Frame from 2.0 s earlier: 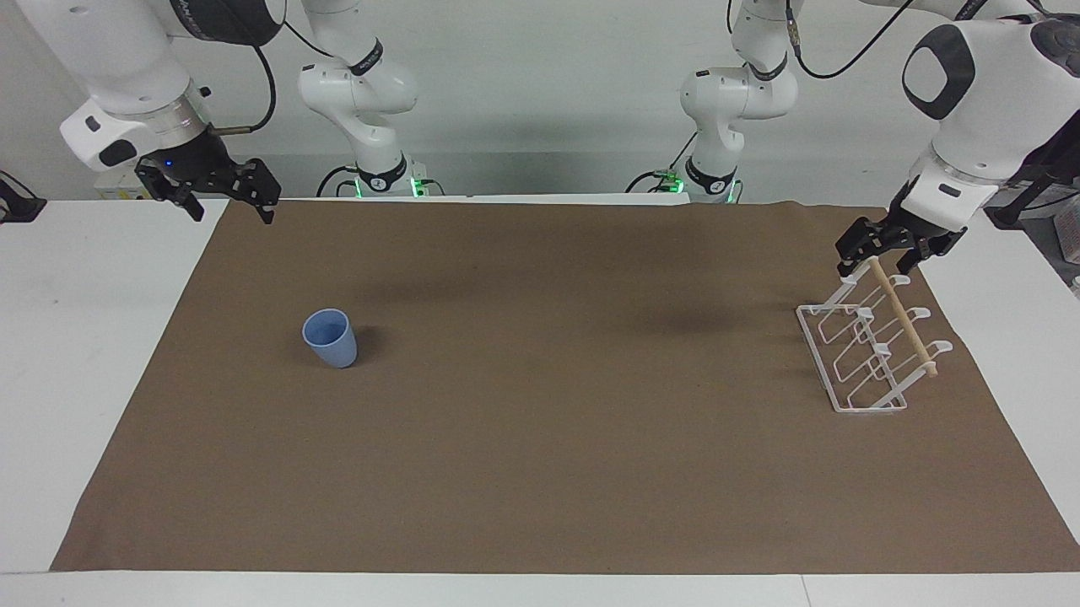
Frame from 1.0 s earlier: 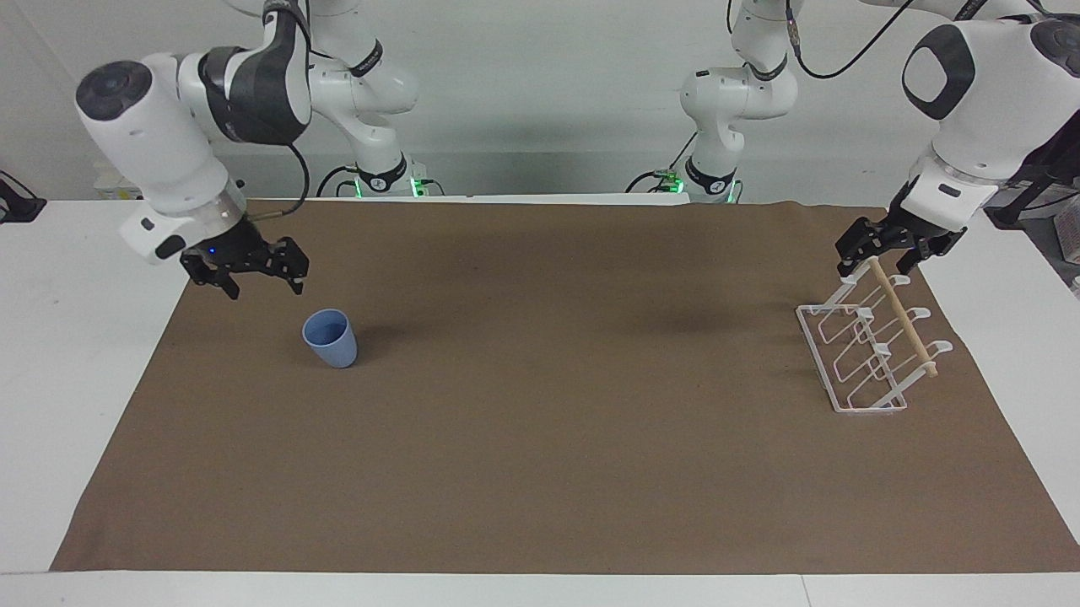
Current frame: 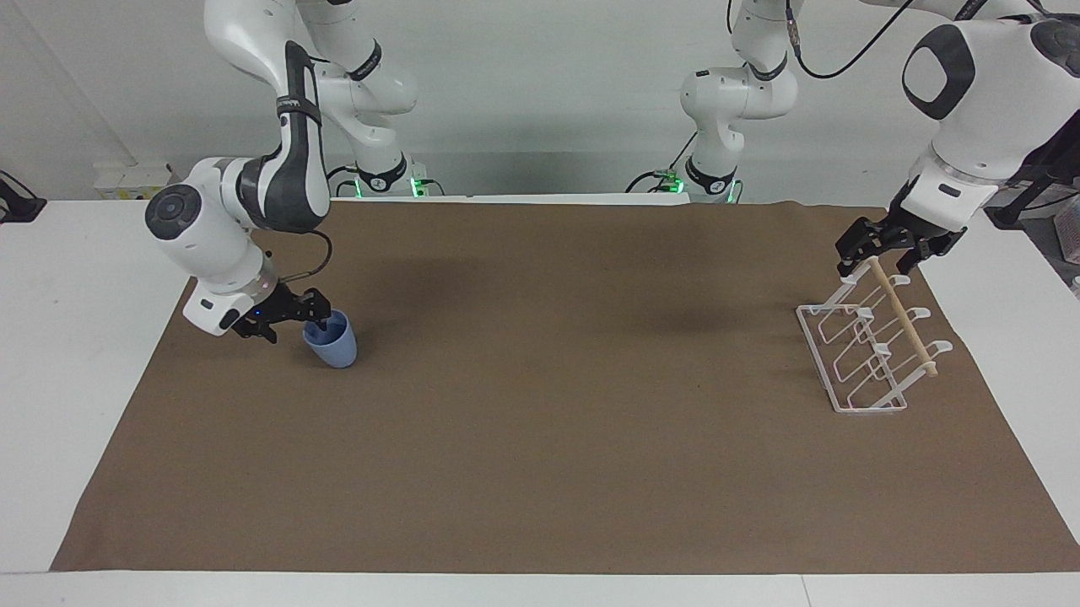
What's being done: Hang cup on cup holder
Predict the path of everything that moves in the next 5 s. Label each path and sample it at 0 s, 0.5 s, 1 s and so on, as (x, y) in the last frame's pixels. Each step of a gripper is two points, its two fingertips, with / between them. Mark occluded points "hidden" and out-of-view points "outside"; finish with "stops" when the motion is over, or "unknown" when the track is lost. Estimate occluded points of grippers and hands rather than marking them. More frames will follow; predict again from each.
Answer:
blue plastic cup: (331, 337) (331, 337) (334, 331) (423, 302) (542, 251) (608, 230) (615, 230) stops
robot's left gripper: (846, 271)/(901, 268) (846, 271)/(901, 268) (846, 271)/(901, 268) (841, 263)/(896, 261) (843, 249)/(898, 246) (761, 254)/(798, 235) (692, 270)/(700, 239) (647, 262)/(647, 225) (642, 269)/(635, 230) (625, 272)/(618, 233) (616, 268)/(610, 236)
robot's right gripper: (277, 339)/(323, 327) (294, 341)/(321, 334) (313, 337)/(315, 336) (395, 313)/(397, 311) (526, 255)/(528, 254) (596, 232)/(597, 231) (594, 234)/(596, 233) stops

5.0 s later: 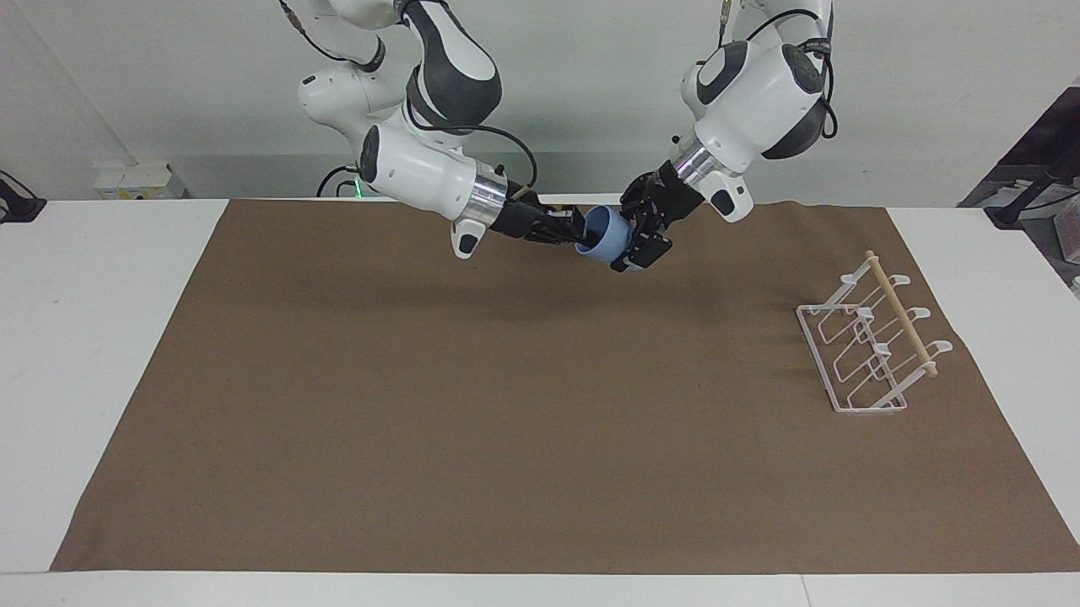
blue plastic cup: (613, 238) (616, 239) (671, 262) (804, 286) (895, 305) (921, 337) (916, 357) (912, 354) (904, 353) (893, 359) (868, 369)
robot's left gripper: (616, 268)/(610, 236) (618, 269)/(612, 236) (675, 289)/(668, 257) (816, 310)/(811, 278) (919, 326)/(925, 287) (925, 369)/(941, 327) (920, 383)/(933, 342) (917, 380)/(929, 340) (909, 378)/(919, 339) (906, 381)/(918, 337) (901, 375)/(912, 327)
robot's right gripper: (593, 242)/(595, 241) (575, 242)/(596, 235) (410, 246)/(454, 234) (274, 239)/(332, 243) (218, 198)/(283, 207) (212, 210)/(276, 216) stops

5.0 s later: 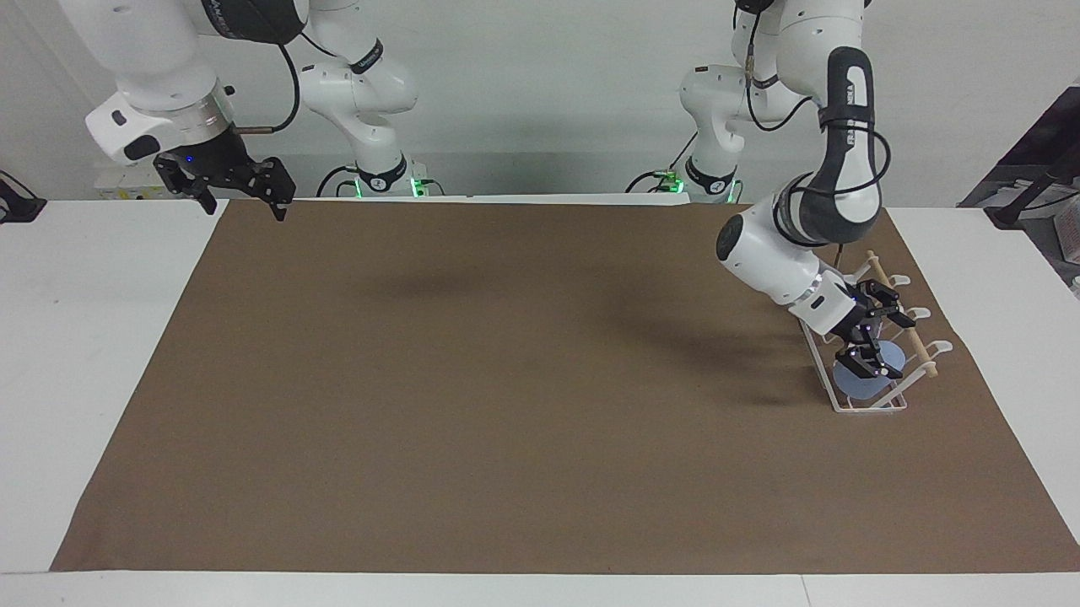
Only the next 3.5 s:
robot's left gripper: (900, 373)/(912, 326) (880, 357)/(895, 310) (840, 331)/(866, 293) (823, 283)/(876, 271) (845, 268)/(901, 262) (855, 260)/(912, 254) stops

